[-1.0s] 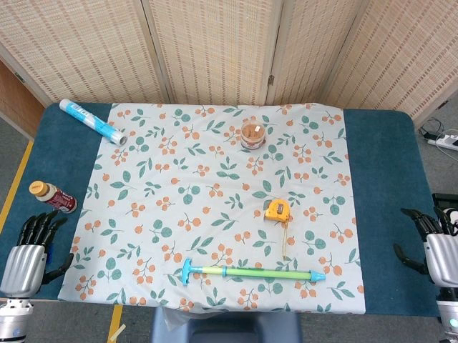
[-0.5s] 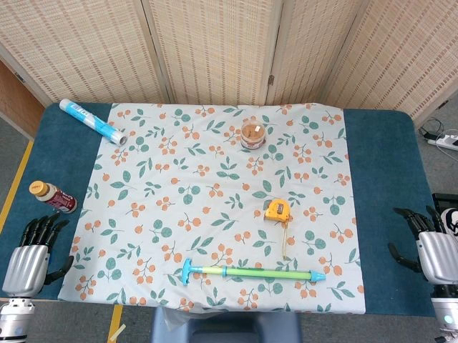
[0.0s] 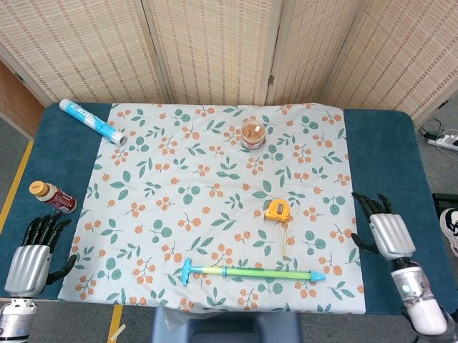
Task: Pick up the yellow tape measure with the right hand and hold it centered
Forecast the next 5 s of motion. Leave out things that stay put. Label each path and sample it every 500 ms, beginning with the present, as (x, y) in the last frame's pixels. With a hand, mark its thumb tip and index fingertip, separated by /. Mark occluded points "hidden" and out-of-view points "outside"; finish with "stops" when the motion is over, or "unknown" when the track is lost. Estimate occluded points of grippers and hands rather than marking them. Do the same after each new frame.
yellow tape measure: (278, 211) (278, 211) (278, 211) (276, 211) (266, 209) (234, 209) (219, 212) (217, 214) (215, 216) (212, 217) (211, 219)
left robot hand: (75, 255)/(72, 220) (70, 257)/(66, 222) (68, 258)/(63, 223) (78, 252)/(74, 217) (126, 231)/(127, 195) (182, 227)/(193, 191) (205, 228)/(218, 188) (208, 226)/(221, 186) (211, 227)/(223, 187) stops
right robot hand: (352, 234)/(352, 193) (296, 224)/(287, 189) (280, 223)/(272, 192) (274, 222)/(268, 199) (262, 219)/(258, 197) (230, 220)/(228, 195) (215, 225)/(212, 199) (214, 227)/(210, 202) (212, 228)/(208, 203) (211, 231)/(207, 205) (211, 232)/(206, 206)

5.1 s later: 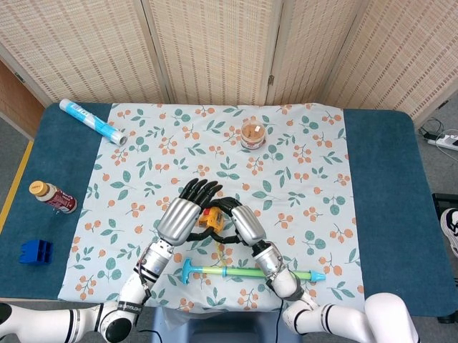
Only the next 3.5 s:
yellow tape measure: (211, 219) (212, 219) (217, 219) (218, 219) (219, 217) (220, 215) (224, 214) (240, 213)
left robot hand: (213, 228)/(223, 186) (210, 227)/(220, 185) (205, 222)/(213, 182) (203, 221)/(211, 186) (203, 220)/(208, 199) (203, 217)/(204, 213) (197, 212)/(197, 209) (178, 203)/(178, 199)
right robot hand: (210, 232)/(206, 206) (210, 232)/(205, 207) (213, 232)/(208, 207) (215, 232)/(210, 207) (216, 229)/(212, 204) (217, 227)/(213, 202) (222, 226)/(218, 201) (238, 225)/(233, 200)

